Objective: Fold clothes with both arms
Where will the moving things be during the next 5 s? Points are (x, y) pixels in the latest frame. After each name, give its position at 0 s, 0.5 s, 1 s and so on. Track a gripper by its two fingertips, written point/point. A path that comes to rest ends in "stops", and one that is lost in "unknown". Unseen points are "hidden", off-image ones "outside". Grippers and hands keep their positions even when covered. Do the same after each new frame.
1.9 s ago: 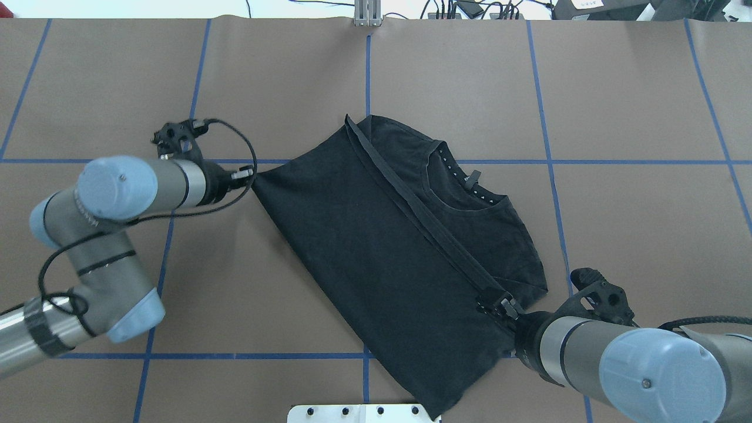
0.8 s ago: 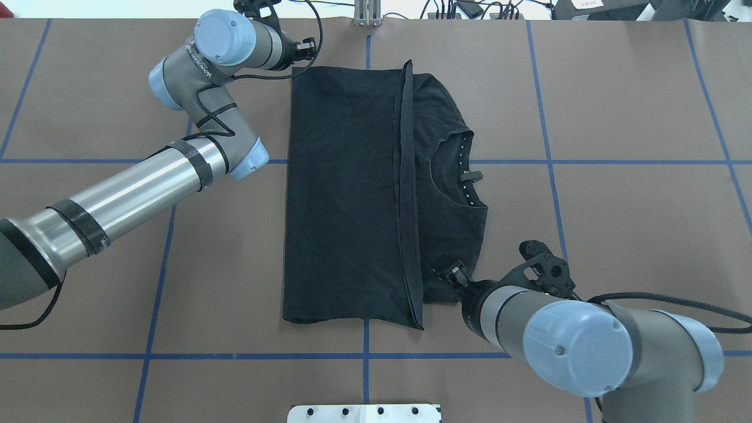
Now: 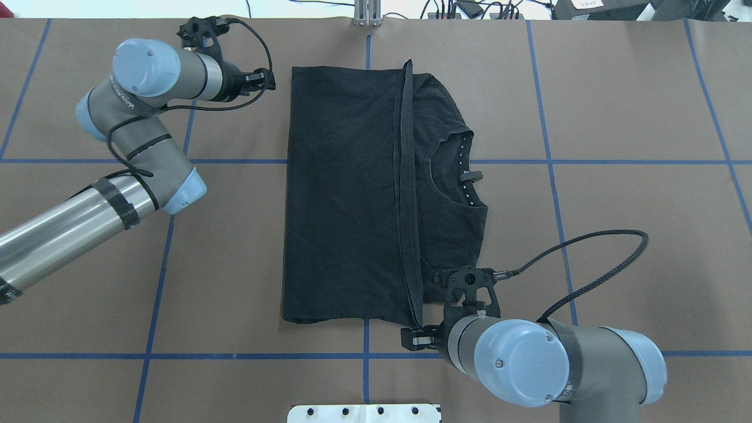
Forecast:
black t-shirt: (376, 195) (376, 195) (376, 195) (376, 195) (376, 195) (376, 195) (382, 203) (387, 209) stops
robot's left gripper: (251, 91)/(275, 86) (239, 105)/(262, 100) stops
robot's right gripper: (416, 332)/(462, 329) (413, 321)/(440, 310) (412, 319)/(438, 306) (411, 319)/(436, 307) (422, 312)/(426, 310) (428, 303)/(429, 303) (449, 320)/(449, 320) (452, 325)/(453, 325) (437, 314)/(468, 316) (432, 301)/(462, 315) (433, 298)/(462, 318)

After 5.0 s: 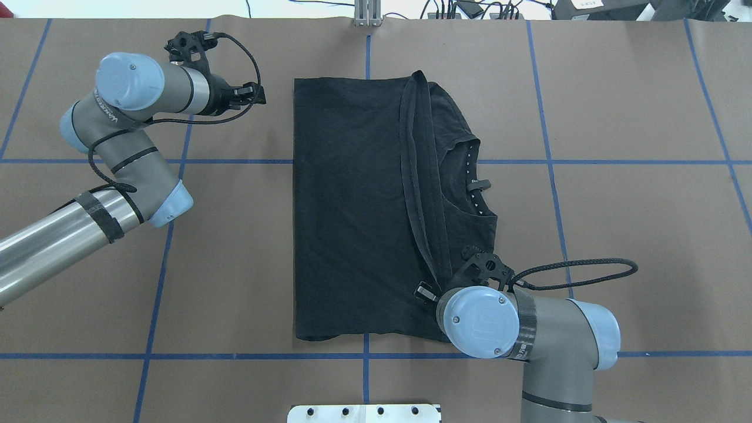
robot's left gripper: (241, 105)/(265, 100) (242, 105)/(265, 100) (242, 105)/(265, 100) (241, 105)/(265, 100) (241, 105)/(265, 100) (244, 105)/(267, 99) (249, 152)/(270, 140) (271, 245)/(289, 226) (292, 311)/(309, 290) (287, 339)/(304, 321) (295, 335)/(299, 331)
robot's right gripper: (432, 298)/(462, 318) (439, 297)/(467, 318) (443, 297)/(470, 318) (444, 297)/(470, 318) (453, 305)/(458, 309) (451, 302)/(454, 304) (450, 301)/(453, 303) (450, 302)/(452, 304) stops

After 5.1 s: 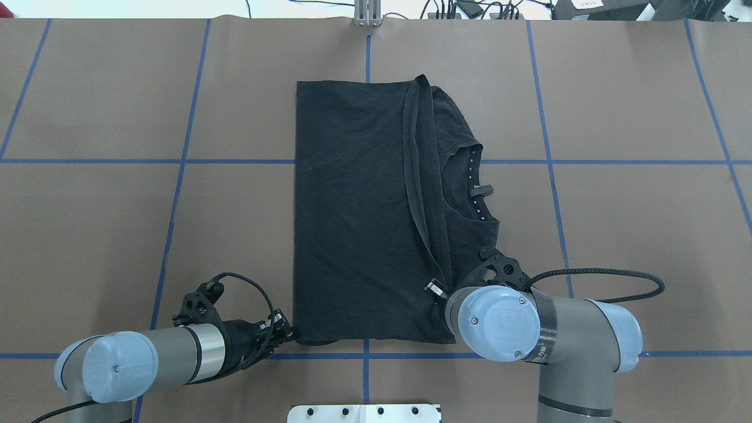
black t-shirt: (388, 213) (388, 213) (388, 215) (394, 193) (398, 173) (390, 163) (385, 159) stops
robot's left gripper: (297, 334)/(299, 332) (301, 334)/(301, 334) (298, 328)/(298, 328) (302, 223)/(302, 223) (298, 139)/(298, 139) (285, 92)/(285, 92) (263, 77)/(284, 56) (237, 71)/(271, 53) (133, 83)/(170, 88) outside/(13, 99) outside
robot's right gripper: (448, 306)/(450, 308) (447, 306)/(449, 308) (462, 308)/(465, 310) (474, 222)/(476, 225) (454, 133)/(456, 135) (425, 80)/(432, 87) (411, 34)/(439, 61) (437, 13)/(468, 41) (552, 39)/(595, 51) (693, 102)/(741, 103) outside

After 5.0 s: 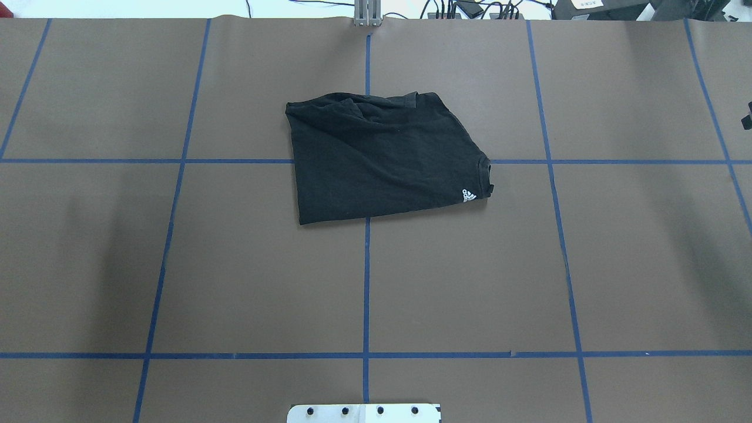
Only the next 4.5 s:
robot's right gripper: outside outside outside outside outside (751, 138)/outside (749, 138)/outside stops

